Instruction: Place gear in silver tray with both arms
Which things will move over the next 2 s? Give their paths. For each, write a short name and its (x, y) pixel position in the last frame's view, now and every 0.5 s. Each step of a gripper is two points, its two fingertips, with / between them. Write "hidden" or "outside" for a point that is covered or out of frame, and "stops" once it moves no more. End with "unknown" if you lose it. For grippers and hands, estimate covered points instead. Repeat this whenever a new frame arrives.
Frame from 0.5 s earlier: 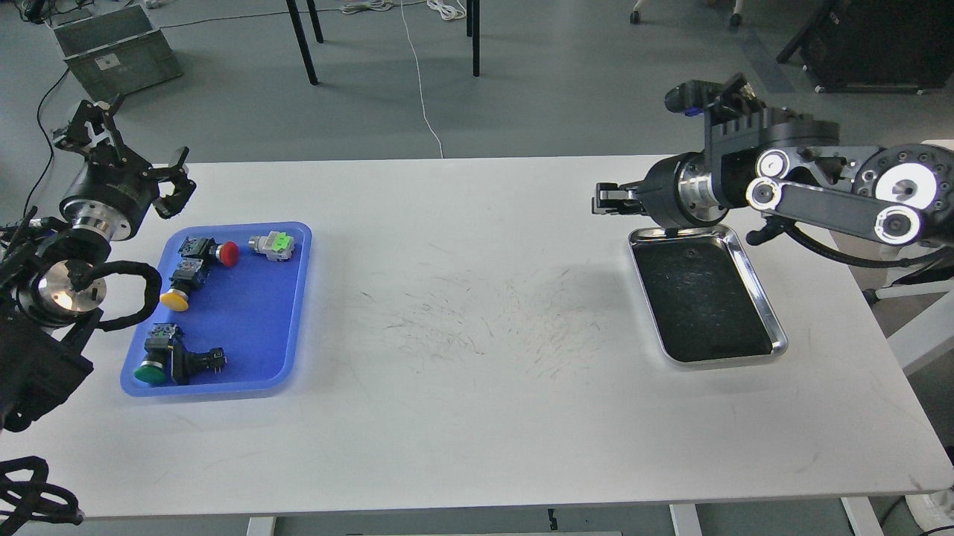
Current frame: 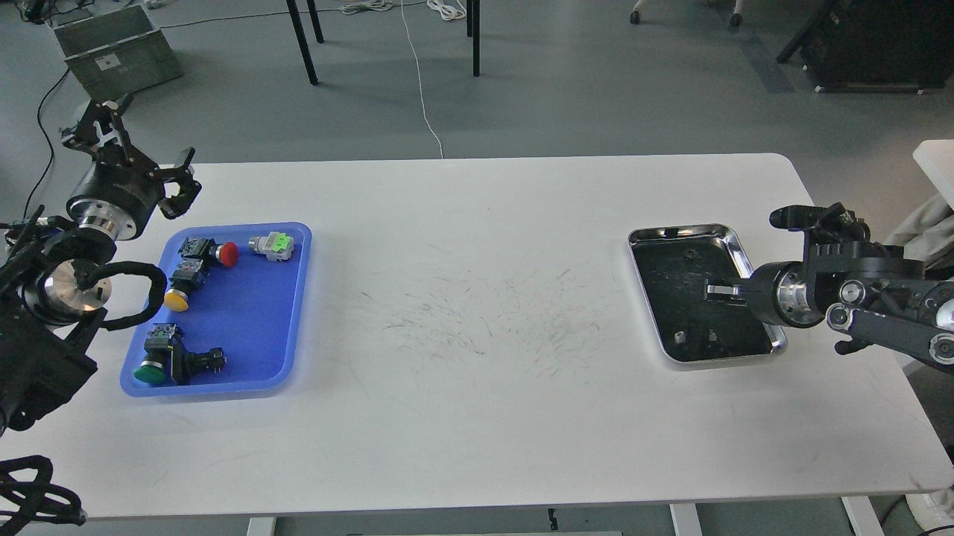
robot's left gripper: (132, 101)/(190, 148) (130, 98)/(188, 146) (130, 98)/(188, 146) (129, 68)/(186, 120) (167, 70)/(224, 119)
robot's right gripper: (714, 291)/(715, 291) (676, 309)/(707, 312) (677, 254)/(727, 266) (708, 0)/(691, 72) (723, 92)/(661, 133)

